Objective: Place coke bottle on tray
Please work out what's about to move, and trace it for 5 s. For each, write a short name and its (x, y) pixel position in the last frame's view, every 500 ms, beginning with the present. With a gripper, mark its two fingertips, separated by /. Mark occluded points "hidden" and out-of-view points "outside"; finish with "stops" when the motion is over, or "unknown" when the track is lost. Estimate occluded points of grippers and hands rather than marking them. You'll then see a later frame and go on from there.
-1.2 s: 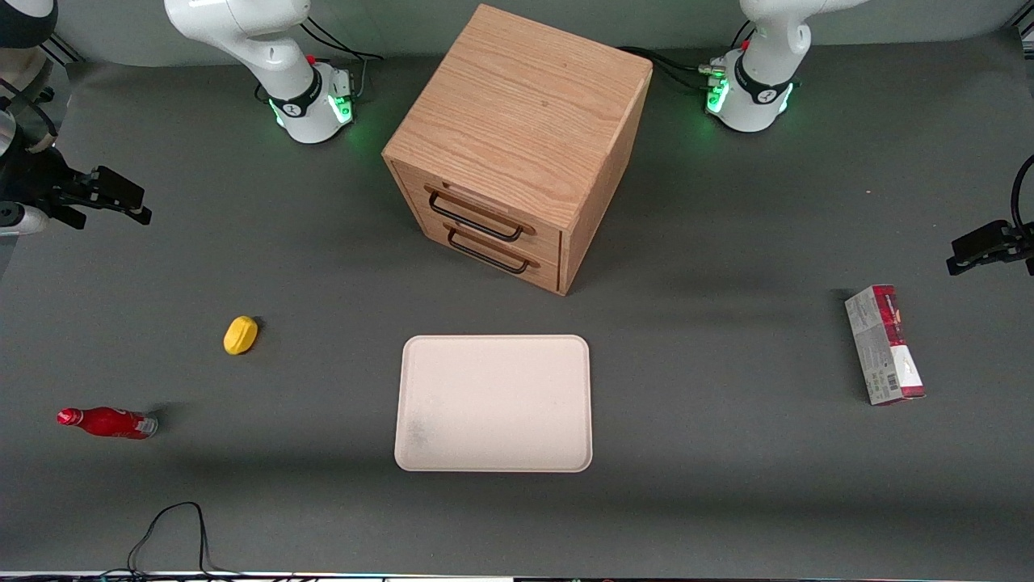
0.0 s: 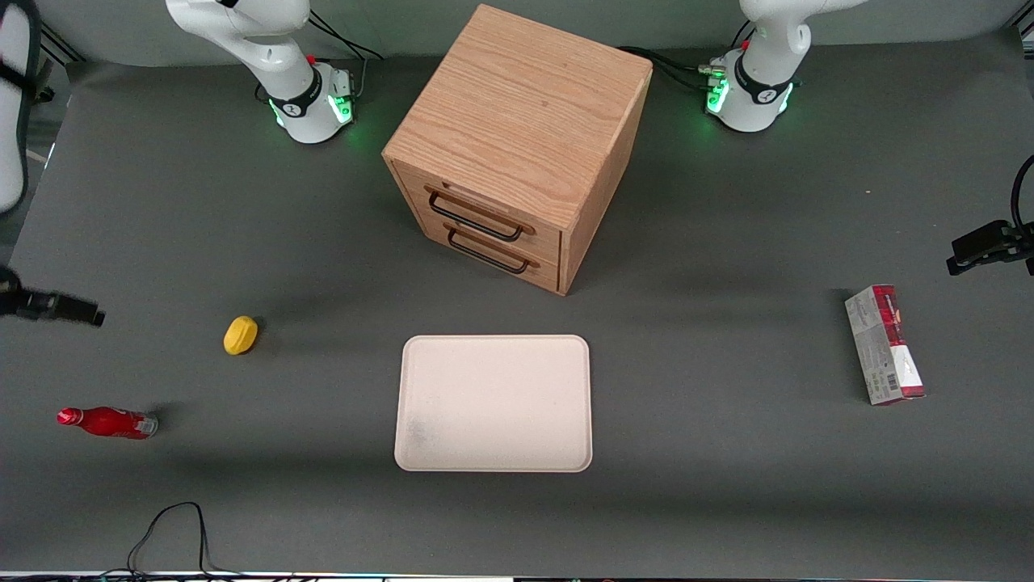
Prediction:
red coke bottle: (110, 422) (110, 422) (110, 422) (110, 422) (128, 416) (157, 406) (186, 396) (370, 401) (407, 422) stops
left gripper: (102, 322)/(100, 309) (94, 406)/(93, 396) (101, 427)/(99, 415) (105, 427)/(103, 415) (120, 418)/(119, 406) (144, 406)/(143, 393) (168, 394)/(168, 380) (363, 393)/(374, 376) (409, 421)/(417, 405) (403, 428)/(419, 407) (350, 397)/(361, 377)

